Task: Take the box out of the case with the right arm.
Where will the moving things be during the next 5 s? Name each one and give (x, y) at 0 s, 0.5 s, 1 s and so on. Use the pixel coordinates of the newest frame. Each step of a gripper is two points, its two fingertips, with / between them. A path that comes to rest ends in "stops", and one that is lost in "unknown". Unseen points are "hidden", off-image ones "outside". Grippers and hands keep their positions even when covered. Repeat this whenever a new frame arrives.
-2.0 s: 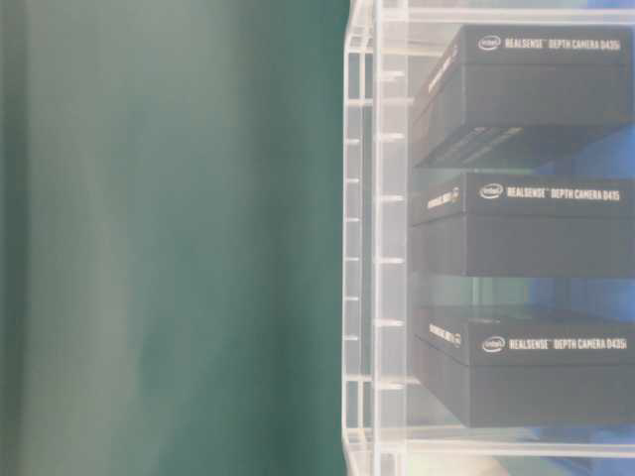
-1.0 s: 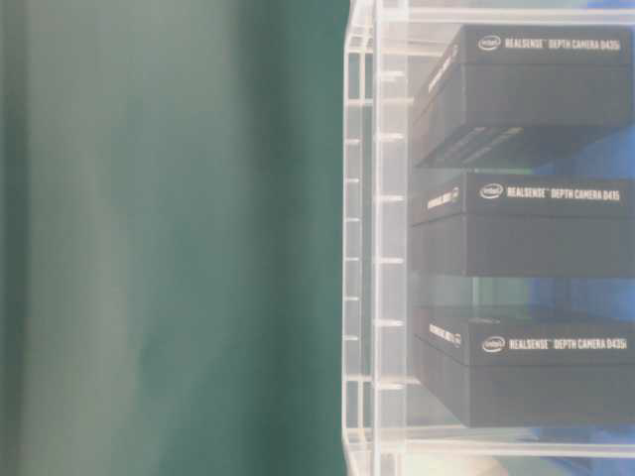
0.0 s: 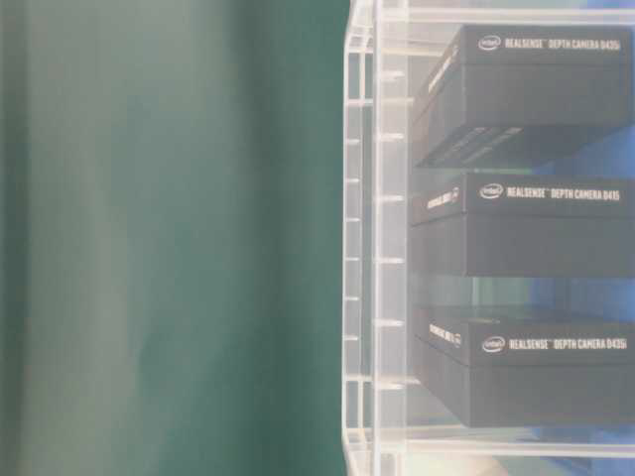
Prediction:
robot's right gripper: outside outside outside outside outside outside outside outside outside (288, 200)/(292, 86) (310, 301)/(317, 183)

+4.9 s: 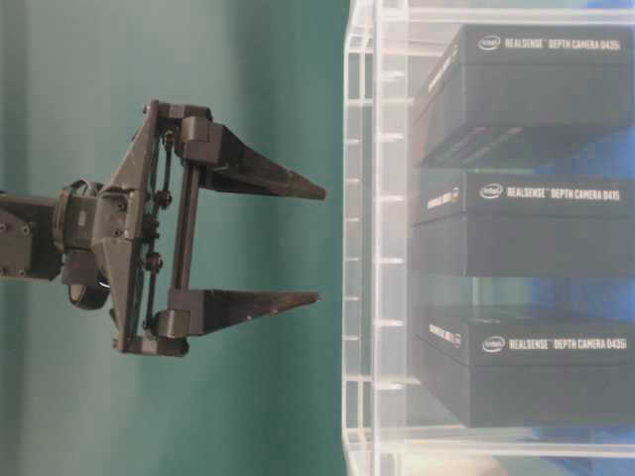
black RealSense D415 box: (526, 225) (526, 225) (526, 225) (526, 225) (526, 225) (526, 225) (526, 227) (526, 228) (527, 229) (515, 230) (406, 241)
robot's right gripper: (308, 299)/(315, 180) (310, 302)/(317, 183) (310, 302)/(317, 183) (310, 301)/(317, 183) (318, 302)/(324, 184) (395, 291)/(397, 174) (460, 302)/(465, 184) (476, 304)/(481, 185) (479, 277)/(481, 192) (475, 282)/(478, 197) (362, 282)/(361, 196)

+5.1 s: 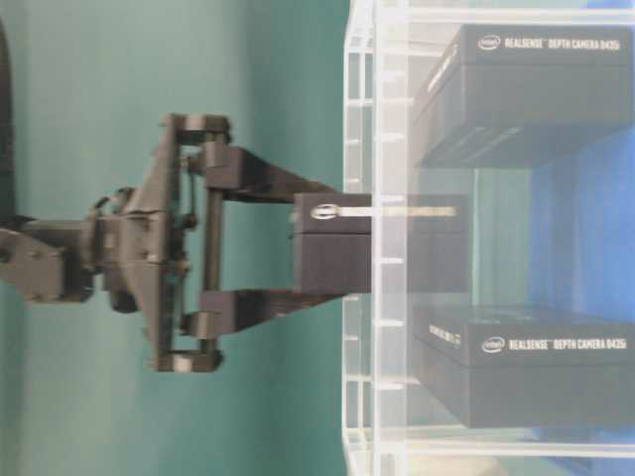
black RealSense D415 box: (382, 243) (269, 230) (258, 229) (256, 229) (255, 229) (254, 228) (254, 228) (238, 227) (240, 185) (249, 132) (302, 113)
robot's right gripper: (339, 283)/(338, 197) (236, 272)/(235, 187) (233, 271)/(232, 186) (231, 272)/(231, 187) (232, 272)/(232, 187) (232, 272)/(232, 187) (231, 271)/(231, 186) (221, 273)/(219, 176) (190, 270)/(190, 127) (168, 238)/(169, 64) (337, 259)/(338, 85)

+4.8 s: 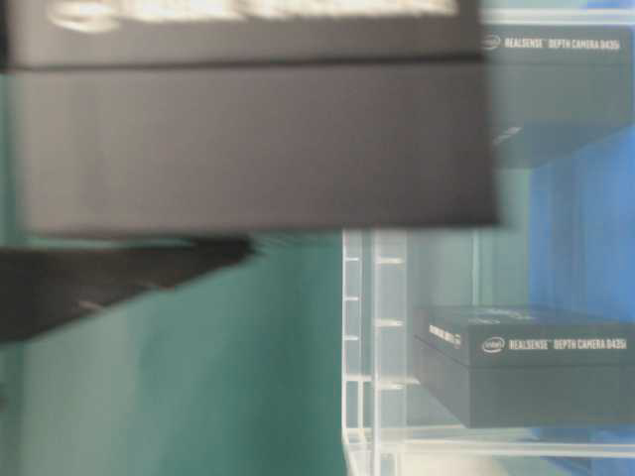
black RealSense D415 box: (255, 97) (387, 141) (520, 185) (603, 194) (610, 170) stops
robot's right gripper: (222, 238)/(221, 64) (542, 252)/(546, 79) outside outside outside (583, 268)/(591, 39) (375, 251)/(372, 40) (359, 129)/outside outside outside outside

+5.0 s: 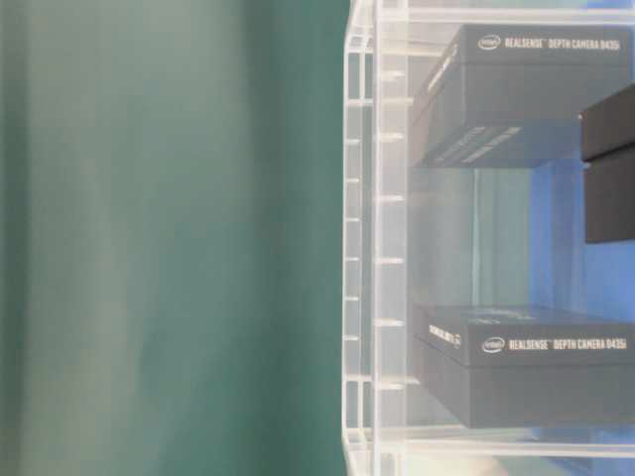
robot's right gripper: outside outside outside outside (302, 49)/outside (302, 259)/(310, 149) (313, 406)/(331, 292) (323, 407)/(337, 292) (321, 417)/(338, 300) (327, 426)/(346, 305) (327, 426)/(346, 305)

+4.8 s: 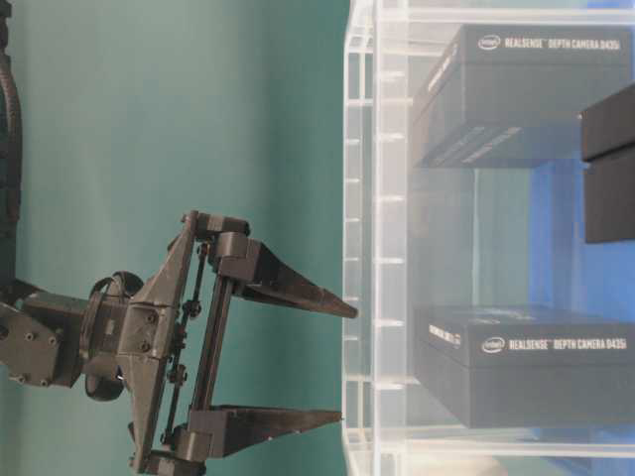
black RealSense D435i box: (528, 365) (528, 365) (528, 365) (528, 365) (528, 365) (527, 366) (527, 366) (506, 362) (415, 353) (272, 345) (247, 346)
robot's right gripper: (327, 426)/(346, 305) (327, 426)/(346, 305) (352, 427)/(367, 306) (408, 418)/(415, 298) (465, 417)/(472, 299) (477, 423)/(486, 306) (475, 402)/(480, 311) (468, 405)/(473, 316) (372, 393)/(377, 305) (239, 377)/(247, 291) (219, 382)/(230, 295)

